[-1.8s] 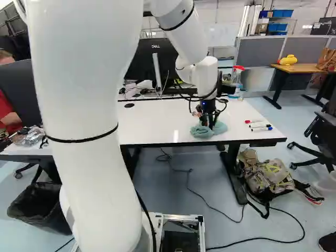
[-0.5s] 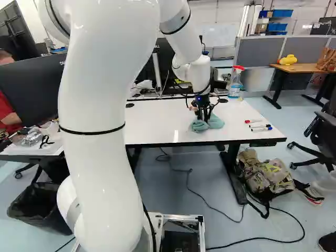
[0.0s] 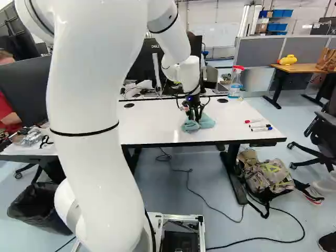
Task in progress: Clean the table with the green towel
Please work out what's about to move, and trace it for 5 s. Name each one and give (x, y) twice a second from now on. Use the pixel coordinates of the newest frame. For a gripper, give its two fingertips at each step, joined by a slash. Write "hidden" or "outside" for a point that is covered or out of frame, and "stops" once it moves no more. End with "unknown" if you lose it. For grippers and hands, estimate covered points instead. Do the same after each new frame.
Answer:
green towel: (198, 123) (192, 126) (195, 129) (203, 127) (211, 125) (209, 121) (202, 120) (195, 121) (188, 123) (185, 125) (183, 125)
robot's right gripper: (195, 125)/(198, 126) (190, 128)/(194, 129) (195, 130)/(199, 132) (204, 129)/(207, 130) (211, 126)/(215, 127) (207, 122)/(210, 123) (198, 120)/(202, 121) (190, 121)/(194, 121) (185, 124)/(188, 125) (184, 128)/(188, 129) (183, 126)/(186, 126)

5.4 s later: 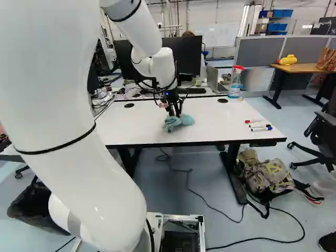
green towel: (177, 122) (170, 121) (166, 121) (162, 117) (157, 112) (150, 106) (142, 100) (135, 98) (128, 97) (121, 95) (116, 94)
robot's right gripper: (176, 119)/(180, 120) (168, 119)/(171, 119) (164, 119)/(168, 119) (164, 117)/(167, 118) (157, 111)/(161, 111) (149, 103)/(152, 103) (140, 97)/(144, 97) (134, 96)/(137, 95) (127, 95)/(131, 94) (121, 93)/(125, 93) (116, 92)/(119, 92)

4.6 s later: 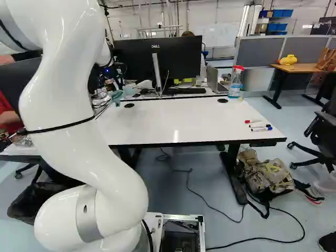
green towel: (120, 95) (115, 94) (111, 94) (112, 100) (116, 112) stops
robot's right gripper: (120, 93)/(124, 93) (115, 92)/(118, 91) (110, 91)/(114, 91) (107, 91)/(116, 90) (101, 91)/(121, 87) (105, 91)/(125, 88) (111, 91)/(131, 88) (117, 91)/(137, 89) (122, 93)/(143, 91) (126, 95)/(148, 93) (131, 97)/(154, 96)

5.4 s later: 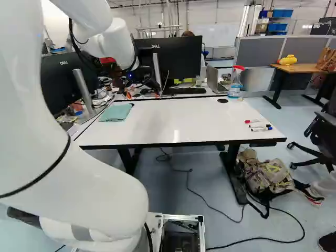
robot's right gripper: (135, 99)/(159, 98) (137, 99)/(161, 99) (138, 100)/(161, 100) (139, 102)/(162, 102) (141, 105)/(164, 105) (143, 109)/(165, 109) (144, 114)/(166, 113) (144, 117)/(167, 117) (144, 119)/(167, 119) stops

